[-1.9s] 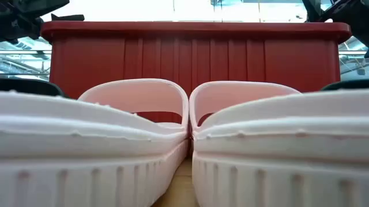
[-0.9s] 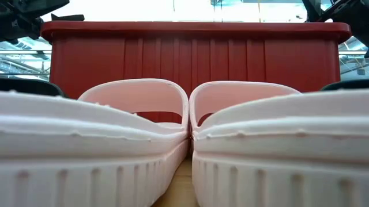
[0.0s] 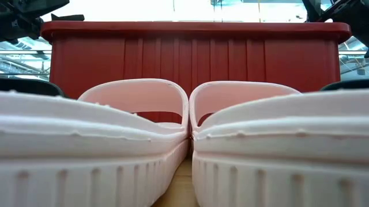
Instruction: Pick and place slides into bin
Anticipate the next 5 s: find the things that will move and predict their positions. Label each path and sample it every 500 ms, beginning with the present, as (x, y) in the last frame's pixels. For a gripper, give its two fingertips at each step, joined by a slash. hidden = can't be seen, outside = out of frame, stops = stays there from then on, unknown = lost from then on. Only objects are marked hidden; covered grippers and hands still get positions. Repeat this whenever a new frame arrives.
left gripper: (84, 17)/(70, 1) (84, 17)/(70, 1) (84, 17)/(70, 1) (84, 17)/(70, 1) (84, 17)/(70, 1) (84, 16)/(69, 1) (83, 12)/(66, 0) (82, 9)/(64, 0) stops
right gripper: (302, 0)/(323, 0) (302, 0)/(323, 0) (302, 0)/(323, 0) (302, 0)/(323, 0) (302, 0)/(323, 0) (302, 0)/(323, 0) (302, 0)/(323, 0) (299, 2)/(319, 0) (293, 6)/(309, 0) (286, 11)/(300, 0) (282, 16)/(291, 1)

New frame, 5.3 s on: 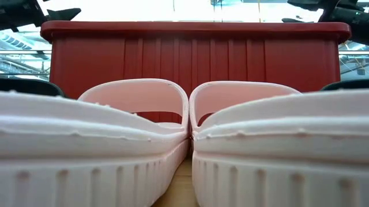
left gripper: (81, 10)/(65, 0) (62, 20)/(58, 0) outside outside outside outside outside outside outside outside outside
right gripper: (281, 20)/(287, 2) (301, 25)/(310, 10) outside outside outside outside outside outside outside outside outside

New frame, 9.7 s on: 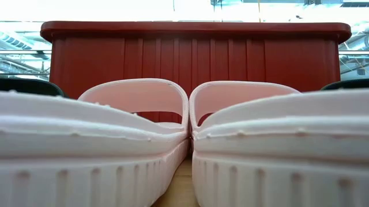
dark green slide: hidden hidden hidden (367, 74) hidden hidden (254, 16) (254, 23) hidden hidden hidden
left gripper: outside outside outside outside outside outside outside (147, 14)/(152, 6) (152, 19)/(156, 13) (153, 19)/(157, 12) (155, 16)/(158, 8)
right gripper: outside outside outside outside outside outside outside (254, 30)/(259, 26) (245, 57)/(251, 53) (243, 75)/(249, 71) (240, 79)/(254, 73)

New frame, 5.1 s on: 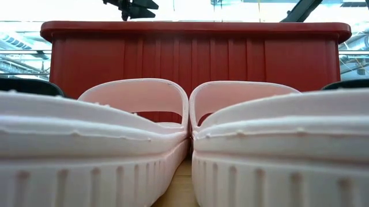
right gripper: (239, 79)/(255, 73) (238, 75)/(257, 69) (238, 62)/(257, 56) (245, 46)/(264, 41) (248, 35)/(266, 31) outside outside outside outside outside outside

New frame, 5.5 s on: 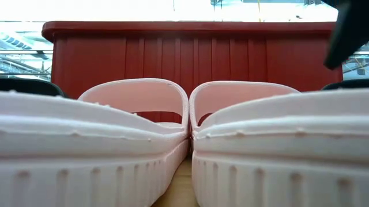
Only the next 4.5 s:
dark green slide: (355, 109) (353, 109) (349, 106) (343, 101) (343, 95) (346, 81) (326, 47) (281, 19) (235, 3) (224, 1)
pink slide: (95, 144) (95, 144) (95, 144) (95, 144) (95, 144) (95, 144) (87, 141) (74, 137) stops
pink slide: (278, 146) (279, 146) (280, 145) (280, 145) (280, 145) (280, 145) (273, 147) (265, 147) stops
black slide: (24, 108) (24, 108) (24, 108) (24, 108) (24, 108) (24, 108) (17, 109) (6, 110) stops
right gripper: (327, 68)/(368, 72) (328, 97)/(367, 99) (338, 101)/(360, 102) (345, 93)/(353, 94) (345, 83)/(353, 85) (353, 64)/(361, 66) (351, 45)/(359, 46) outside outside outside

